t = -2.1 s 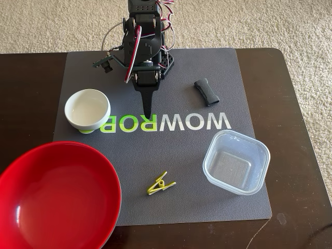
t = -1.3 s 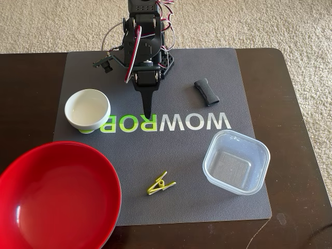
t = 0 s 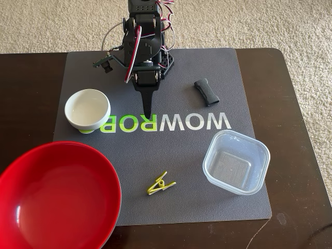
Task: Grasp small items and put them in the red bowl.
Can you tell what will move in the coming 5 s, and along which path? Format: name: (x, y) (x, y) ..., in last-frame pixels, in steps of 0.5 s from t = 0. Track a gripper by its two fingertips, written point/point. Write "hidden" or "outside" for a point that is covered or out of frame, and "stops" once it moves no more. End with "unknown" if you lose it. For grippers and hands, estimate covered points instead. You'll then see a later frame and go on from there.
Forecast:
black plastic clip: (207, 92) (207, 92) (207, 92) (207, 92) (207, 92) (207, 92) (207, 92) (207, 92) (202, 96) (167, 114) (90, 151)
black robot gripper: (148, 117)/(148, 119) (148, 117)/(148, 119) (148, 117)/(148, 119) (148, 117)/(148, 119) (166, 101)/(170, 101) (176, 94)/(186, 90) (186, 88)/(202, 80) (193, 93)/(213, 84) (192, 100)/(209, 94) (160, 119)/(167, 119) (84, 154)/(84, 159)

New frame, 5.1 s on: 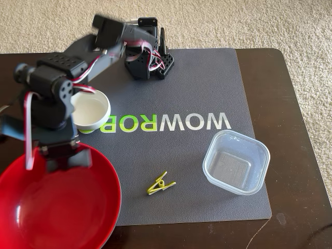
black plastic clip: (69, 161) (54, 178) (63, 174) (70, 171) (70, 171) (70, 171) (70, 171) hidden hidden hidden (70, 171)
small white bowl: (88, 110) (88, 110) (88, 110) (88, 110) (87, 109) (84, 105) (83, 96) (73, 137) (64, 178) (62, 197) (65, 202)
black robot gripper: (63, 163)/(62, 169) (54, 181)/(51, 210) (68, 158)/(73, 184) (82, 132)/(94, 154) (95, 109)/(107, 115) (98, 117)/(102, 120) (98, 107)/(101, 110) (86, 150)/(89, 153) (75, 192)/(77, 196) (80, 195)/(88, 204) (94, 172)/(116, 189)

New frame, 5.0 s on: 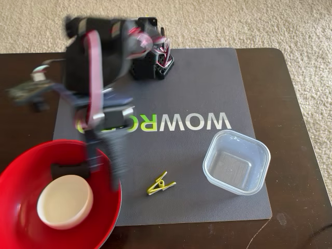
yellow wire clothespin: (161, 184) (161, 184) (162, 185) (154, 184) (150, 177) (112, 168) (68, 202) (76, 183) (86, 169) (94, 183) (94, 183)
black robot gripper: (94, 172)/(116, 189) (155, 178)/(162, 184) (156, 183)/(161, 189) (152, 183)/(156, 189) (147, 176)/(151, 181) (105, 162)/(107, 165) (63, 196)/(63, 199) (72, 177)/(71, 181) (79, 155)/(81, 161) (97, 149)/(104, 157) (166, 145)/(184, 149)

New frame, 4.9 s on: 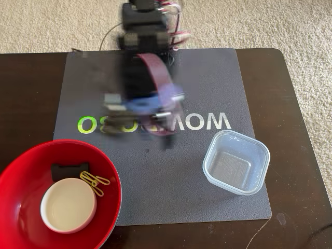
clear square plastic container: (237, 163) (232, 161) (209, 154) (168, 153) (122, 170) (77, 186) (59, 193) stops
black robot gripper: (149, 143)/(167, 149) (200, 151)/(214, 151) (182, 143)/(189, 143) (145, 114)/(150, 116) (121, 89)/(121, 97) (96, 64)/(92, 78) (105, 69)/(101, 81) (136, 94)/(135, 97) (139, 109)/(139, 111) (140, 117)/(140, 119) (141, 119)/(141, 120)

